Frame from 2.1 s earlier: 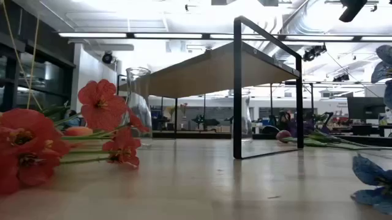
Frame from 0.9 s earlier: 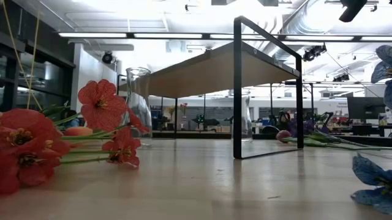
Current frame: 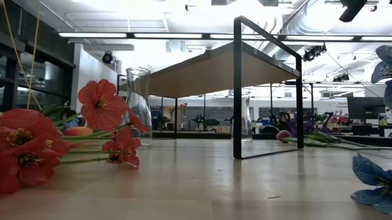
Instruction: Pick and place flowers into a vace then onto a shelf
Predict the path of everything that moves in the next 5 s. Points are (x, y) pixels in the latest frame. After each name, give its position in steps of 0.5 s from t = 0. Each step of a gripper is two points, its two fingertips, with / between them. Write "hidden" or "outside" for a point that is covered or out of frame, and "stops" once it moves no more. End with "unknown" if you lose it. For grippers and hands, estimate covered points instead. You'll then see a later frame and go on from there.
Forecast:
robot's left gripper: outside outside outside (97, 39)/(97, 12) (80, 67)/(87, 45) (79, 68)/(86, 45) stops
robot's right gripper: outside outside outside outside/(334, 8) outside/(335, 8) outside outside outside outside outside outside/(314, 5)

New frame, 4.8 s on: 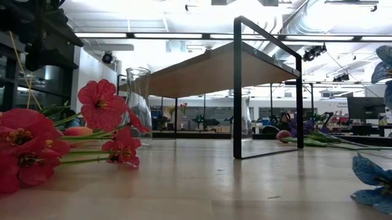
robot's left gripper: (78, 68)/(84, 45) (74, 73)/(80, 51) (74, 73)/(82, 52) (71, 77)/(79, 57) stops
robot's right gripper: outside (317, 38)/(327, 39) (341, 71)/(356, 69) (327, 103)/(348, 103) (324, 123)/(353, 123) (317, 121)/(346, 122) (317, 121)/(347, 123) (317, 121)/(347, 123) (317, 121)/(347, 122) (327, 135)/(359, 138) (323, 138)/(355, 143)

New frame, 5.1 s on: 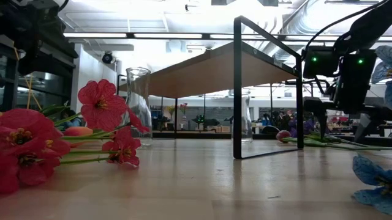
purple flower sprig: (315, 131) (315, 131) (315, 131) (316, 131) (317, 131) (315, 129) (300, 104) (280, 60) (269, 20) (269, 2) (273, 1)
robot's right gripper: (323, 138)/(355, 143) (325, 142)/(357, 146) (321, 145)/(351, 146) (325, 145)/(342, 145) (331, 144)/(332, 144) (328, 141)/(329, 142) (312, 107)/(312, 107) (285, 58)/(286, 58) (273, 21)/(273, 21) outside outside

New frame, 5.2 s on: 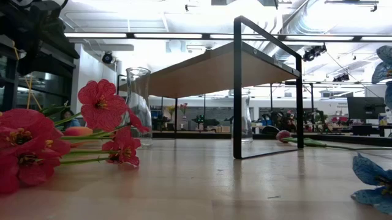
purple flower sprig: (274, 1) (274, 1) (262, 3) (252, 7) (250, 20) (246, 37) (244, 44) (243, 49) (241, 53) (240, 54) (237, 54)
robot's right gripper: outside outside (253, 1)/(253, 1) (252, 14)/(252, 14) (250, 31)/(251, 31) (247, 47)/(248, 47) (248, 50)/(249, 50) (251, 59)/(252, 59) (249, 60)/(249, 60) (244, 62)/(248, 63) (240, 64)/(243, 65)

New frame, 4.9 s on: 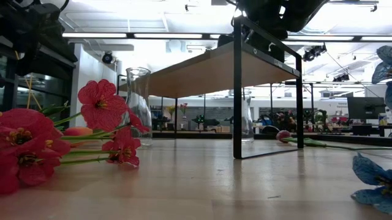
purple flower sprig: (238, 54) (236, 54) (235, 55) (235, 55) (234, 56) (233, 56) (232, 57) (231, 57) (230, 58) (230, 62) (230, 67)
robot's right gripper: (240, 64)/(243, 65) (238, 66)/(240, 66) (237, 69)/(241, 70) (235, 72)/(238, 73) (234, 74)/(238, 75) (233, 75)/(237, 75) (233, 77)/(237, 78) (231, 80)/(235, 81) (230, 81)/(234, 82) (226, 80)/(237, 83) (225, 79)/(237, 82)

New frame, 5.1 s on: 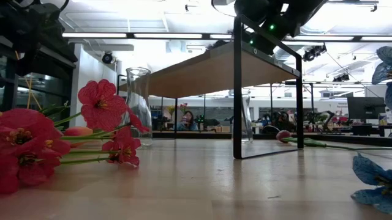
robot's right gripper: (226, 77)/(238, 81) (230, 65)/(242, 70) (232, 46)/(243, 53) (248, 18)/(257, 29) (253, 4)/(260, 18) (257, 3)/(263, 17) outside/(280, 6) outside/(300, 7) outside/(336, 17) outside/(369, 44) outside/(382, 65)

